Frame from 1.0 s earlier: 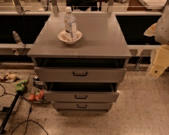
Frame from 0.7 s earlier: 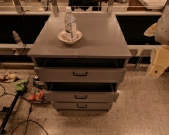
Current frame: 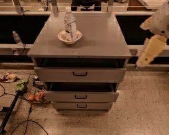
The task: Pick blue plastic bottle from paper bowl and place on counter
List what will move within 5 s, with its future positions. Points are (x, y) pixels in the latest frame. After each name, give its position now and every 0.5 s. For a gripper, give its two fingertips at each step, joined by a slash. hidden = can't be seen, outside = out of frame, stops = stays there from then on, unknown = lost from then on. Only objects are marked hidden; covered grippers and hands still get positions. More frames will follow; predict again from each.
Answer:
clear plastic bottle with blue label: (71, 25) (71, 25) (71, 25) (71, 25) (71, 25) (71, 25) (71, 25) (69, 25) (68, 24) (80, 18) (91, 13)
white paper bowl: (70, 37) (70, 37) (70, 37) (70, 37) (70, 37) (70, 37) (70, 37) (70, 37) (70, 37) (75, 36) (75, 36)
robot gripper with yellow fingers: (140, 66)/(137, 63) (120, 52)/(118, 49) (100, 39)/(99, 35) (86, 29)/(86, 26) (84, 27)/(84, 24) (75, 31)/(76, 25) (65, 35)/(67, 27) (59, 31)/(63, 23) (60, 28)/(63, 23) (72, 21)/(76, 16) (83, 15)/(89, 11)

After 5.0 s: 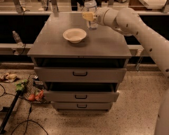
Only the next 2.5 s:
clear plastic bottle with blue label: (91, 13) (96, 16) (98, 20) (97, 24) (98, 25) (98, 25)
robot gripper with yellow fingers: (83, 15)/(89, 11) (88, 18)/(95, 14) (90, 22)/(97, 17) (89, 25)/(97, 21) (88, 28)/(98, 21) (86, 28)/(100, 20)

